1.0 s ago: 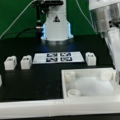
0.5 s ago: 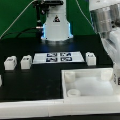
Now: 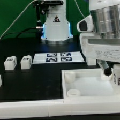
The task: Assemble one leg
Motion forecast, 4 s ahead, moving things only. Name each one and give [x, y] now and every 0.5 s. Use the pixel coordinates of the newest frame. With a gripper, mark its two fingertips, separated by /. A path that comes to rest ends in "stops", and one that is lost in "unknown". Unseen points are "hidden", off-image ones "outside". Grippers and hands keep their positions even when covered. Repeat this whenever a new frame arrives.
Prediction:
gripper: [110, 75]/outside [109, 79]/outside [115, 78]/outside [116, 77]/outside outside outside [119, 70]/outside outside [119, 62]/outside

